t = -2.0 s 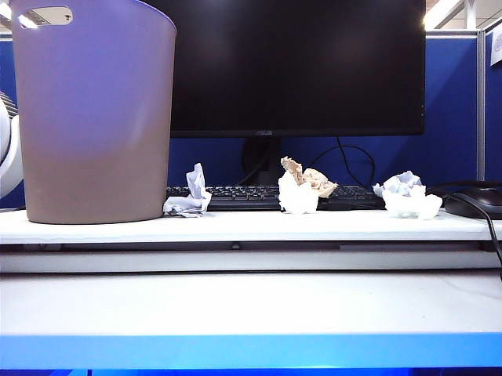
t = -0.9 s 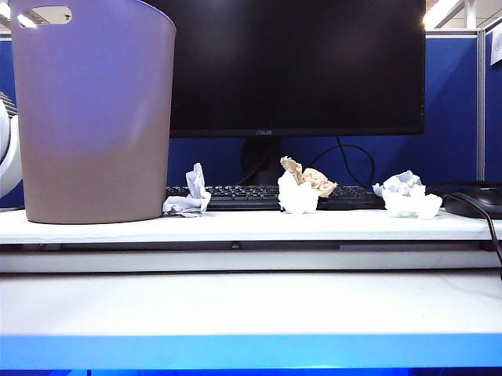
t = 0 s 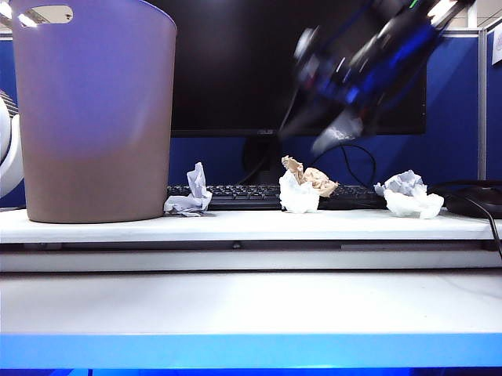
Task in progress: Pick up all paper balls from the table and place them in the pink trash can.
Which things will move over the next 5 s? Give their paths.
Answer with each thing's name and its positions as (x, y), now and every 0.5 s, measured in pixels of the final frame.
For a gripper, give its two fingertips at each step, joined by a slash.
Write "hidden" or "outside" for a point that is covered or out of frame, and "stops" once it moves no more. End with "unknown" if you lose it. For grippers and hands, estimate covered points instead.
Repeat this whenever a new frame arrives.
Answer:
pointed pale lavender crumpled paper: (191, 195) (191, 195) (191, 195) (191, 195) (191, 195) (190, 196) (189, 195) (195, 3) hidden hidden hidden
robot's left gripper: outside outside outside outside outside outside outside outside outside (296, 78)/(325, 65) (277, 157)/(325, 154)
robot's right gripper: (291, 123)/(327, 139) (281, 186)/(304, 189) (251, 76)/(253, 77) outside (228, 70)/(268, 91) (184, 148)/(224, 169) (191, 192)/(203, 196) outside outside outside outside

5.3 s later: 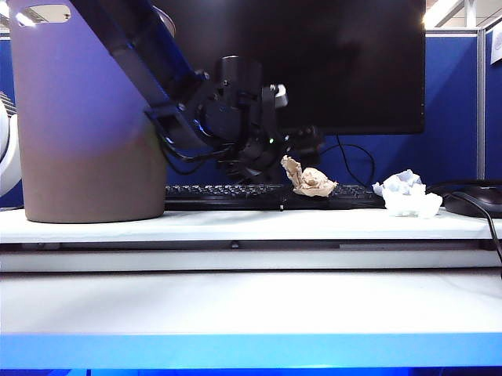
brown crumpled paper ball: (309, 180) (300, 180) (278, 197) (287, 200) (313, 158) hidden hidden hidden hidden hidden hidden
bluish white paper ball: (400, 187) (400, 187) (400, 187) (400, 187) (400, 187) (400, 187) (400, 187) (400, 187) (400, 187) (395, 159) hidden
robot's left gripper: (277, 167)/(318, 159) (311, 157)/(313, 156) (283, 149)/(316, 146) (267, 173)/(304, 166) (294, 200)/(297, 200) outside outside outside outside outside outside
robot's right gripper: outside outside outside outside outside outside outside (392, 74)/(439, 64) (395, 181)/(438, 166) (410, 188)/(413, 187) outside

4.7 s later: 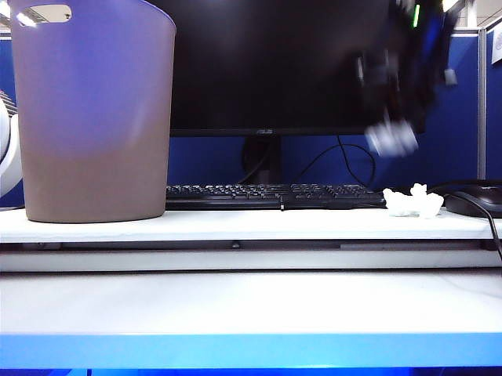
wide white crumpled tissue ball: (413, 203) (413, 203) (413, 203) (413, 203) (413, 203) (415, 204) (405, 187) hidden hidden hidden hidden
robot's right gripper: (396, 132)/(398, 132) outside outside (375, 25)/(428, 37) (393, 156)/(445, 149) (391, 214)/(440, 203) (403, 188)/(406, 187) outside outside outside outside

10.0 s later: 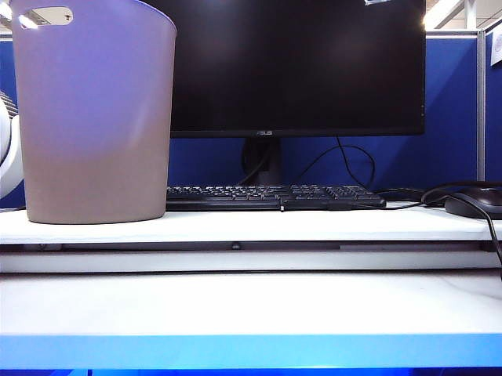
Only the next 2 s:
robot's right gripper: outside (498, 74)/(500, 75) outside outside outside

